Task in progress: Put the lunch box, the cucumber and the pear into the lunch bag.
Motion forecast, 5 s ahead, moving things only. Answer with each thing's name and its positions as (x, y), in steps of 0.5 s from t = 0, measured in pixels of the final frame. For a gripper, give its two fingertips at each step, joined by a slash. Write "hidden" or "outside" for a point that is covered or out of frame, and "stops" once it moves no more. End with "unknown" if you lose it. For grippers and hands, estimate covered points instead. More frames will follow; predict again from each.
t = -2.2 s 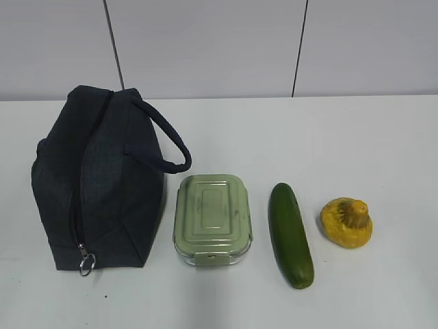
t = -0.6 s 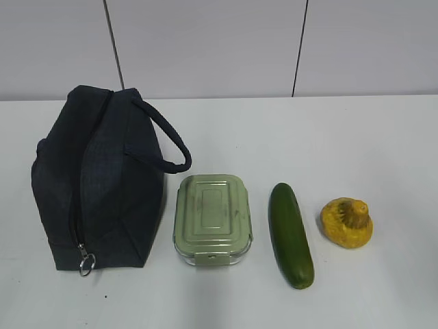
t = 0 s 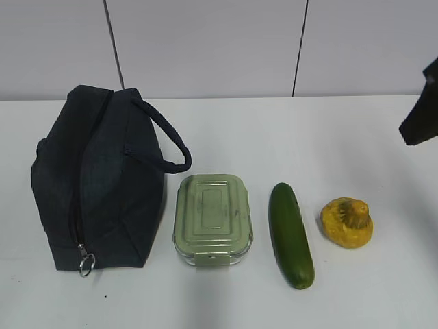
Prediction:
yellow pear: (346, 223) (346, 223) (346, 223) (346, 223) (346, 224) (346, 226) (343, 219) (326, 170) (308, 128) (287, 120) (247, 107)
robot's left gripper: outside outside outside outside outside outside outside outside outside (15, 177)/(36, 168) (44, 186)/(45, 185)
robot's right gripper: (403, 135)/(432, 133) (364, 183)/(390, 178) (347, 209)/(377, 196) (338, 217)/(364, 207) (343, 223)/(363, 215) (348, 223)/(363, 218) (346, 216)/(360, 210) (327, 162)/(341, 158) (310, 120)/(324, 117) (290, 113)/(304, 112) (261, 105)/(274, 107)

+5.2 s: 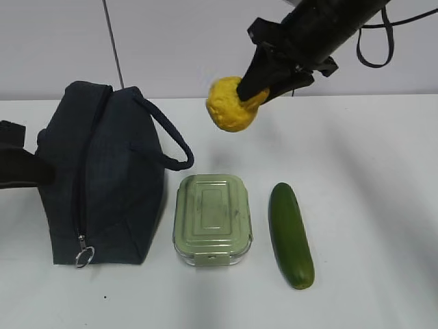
yellow pear: (234, 104) (201, 110) (167, 116) (137, 122) (138, 167) hidden hidden hidden hidden hidden hidden
green cucumber: (290, 235) (290, 235) (290, 235) (290, 235) (290, 235) (290, 235) (290, 235) (290, 235) (295, 231) (266, 138) (161, 77)
dark blue lunch bag: (102, 175) (113, 177) (123, 178) (133, 180) (133, 180) stops
robot's left gripper: (52, 176)/(52, 176) (100, 181)/(100, 180) (106, 182)/(107, 182) (102, 183)/(102, 183) (101, 187)/(101, 187) stops
robot's right gripper: (241, 94)/(254, 98) (170, 48)/(181, 58) (123, 71)/(136, 79) (147, 122)/(159, 124) (134, 102)/(159, 109) (213, 83)/(237, 87) (264, 131)/(294, 129) (274, 201)/(307, 195) (276, 231)/(301, 227) (255, 143)/(276, 140) (136, 42)/(159, 54)

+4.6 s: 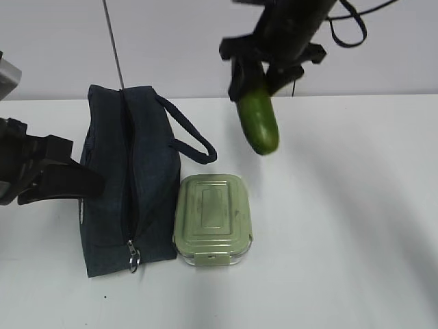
green cucumber: (254, 105) (124, 67) (132, 121) (138, 169) (137, 188) hidden hidden hidden hidden hidden hidden
robot's right gripper: (236, 99)/(258, 99) (103, 47)/(127, 61) (118, 129)/(139, 134) (116, 141)/(144, 146) (143, 89)/(171, 89) (236, 47)/(265, 33) (332, 94)/(363, 89) (315, 151)/(334, 162) (297, 188)/(308, 200) (286, 190)/(298, 202) (278, 187)/(295, 201)

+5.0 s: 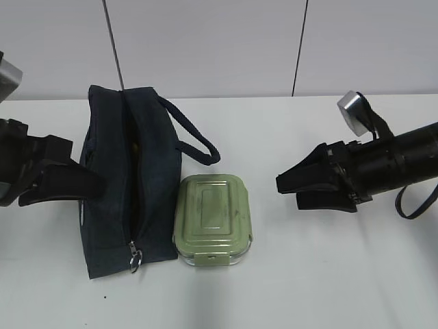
green-lidded lunch box: (212, 219) (212, 219) (212, 219) (210, 222) (221, 217) (246, 179) (247, 117) (217, 35) (125, 59) (145, 123) (157, 155)
robot's right gripper: (278, 187)/(295, 201) (233, 212)/(254, 223) (221, 214)/(242, 226) (222, 213)/(235, 223) (238, 209)/(249, 219) (273, 185)/(283, 197) (275, 112)/(284, 123) (231, 27)/(240, 44) (150, 53)/(164, 68) (165, 117)/(180, 124) (170, 145)/(187, 147)

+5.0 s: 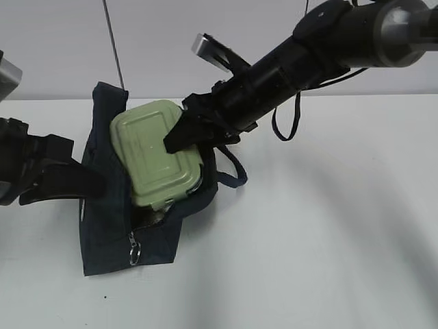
yellow pear: hidden hidden (128, 151) (128, 151) (128, 151) (131, 149) (216, 116) (235, 133) (240, 142) stops
green-lidded lunch box: (157, 155) (132, 169) (132, 180) (132, 180) (132, 180) (137, 175) (213, 149) (222, 165) (223, 175) stops
dark blue lunch bag: (138, 182) (132, 186) (127, 186) (127, 186) (127, 186) (135, 178) (215, 139) (224, 153) (225, 162) (224, 164) (223, 165)
robot's left gripper: (102, 187)/(102, 187) (101, 187)/(101, 187) (101, 187)/(101, 187) (101, 187)/(101, 187) (101, 186)/(101, 186) (107, 167)/(108, 167) (170, 138)/(170, 138) (181, 151)/(181, 151) (182, 155)/(182, 155) (183, 156)/(183, 156) (179, 157)/(188, 154)
robot's right gripper: (170, 145)/(187, 147) (133, 153)/(155, 153) (145, 112)/(168, 109) (155, 114)/(179, 111) (161, 144)/(164, 144) (196, 132)/(197, 132) (252, 74)/(252, 74) (273, 121)/(273, 121) (258, 125)/(277, 115) (253, 116)/(278, 103) (265, 25)/(298, 14)

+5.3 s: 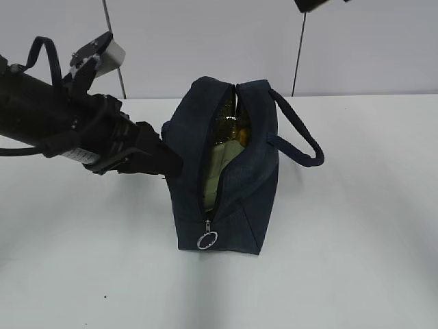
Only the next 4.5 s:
robot's left gripper: (166, 167)/(180, 167) (166, 165)/(180, 166) (184, 171)/(190, 170) (190, 170)/(190, 170) (191, 172)/(191, 172) stops
robot's right gripper: (298, 2)/outside (334, 186)/(362, 165) (295, 256)/(315, 223) (290, 300)/(303, 257) (235, 268)/(254, 246) (256, 258)/(267, 249) (255, 281)/(264, 273) (248, 284)/(252, 264) (245, 283)/(247, 262) (234, 257)/(237, 239)

